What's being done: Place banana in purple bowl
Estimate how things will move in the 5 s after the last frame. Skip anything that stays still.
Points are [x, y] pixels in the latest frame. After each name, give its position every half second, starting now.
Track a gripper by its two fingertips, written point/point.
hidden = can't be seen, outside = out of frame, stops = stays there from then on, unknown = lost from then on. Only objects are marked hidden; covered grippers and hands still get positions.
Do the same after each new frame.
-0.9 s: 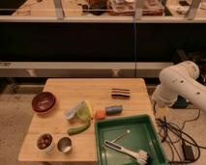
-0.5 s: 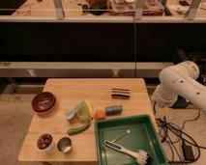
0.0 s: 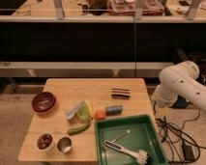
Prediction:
robot's right gripper: [158, 116]/[153, 97] [158, 116]/[153, 97] [158, 116]/[153, 97] [150, 112]/[140, 94] [131, 108]/[115, 95] [115, 100]/[97, 94] [115, 100]/[97, 94] [108, 93]/[91, 91] [105, 96]/[89, 96] [102, 99]/[87, 101] [102, 102]/[87, 104]

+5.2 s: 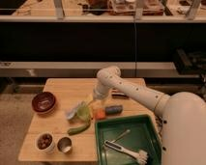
yellow banana: [90, 109] [90, 109] [90, 109] [91, 110] [92, 110] [92, 108] [89, 100] [73, 95] [53, 93] [40, 92] [42, 93]
robot's right gripper: [101, 103]/[86, 105] [100, 104]/[85, 105] [99, 106]/[84, 107] [97, 107]/[85, 108] [91, 108]/[89, 108] [91, 107]/[90, 107] [91, 97]/[90, 97] [74, 93]/[73, 93] [51, 90]/[50, 90] [40, 89]/[34, 91] [49, 86]/[32, 94]

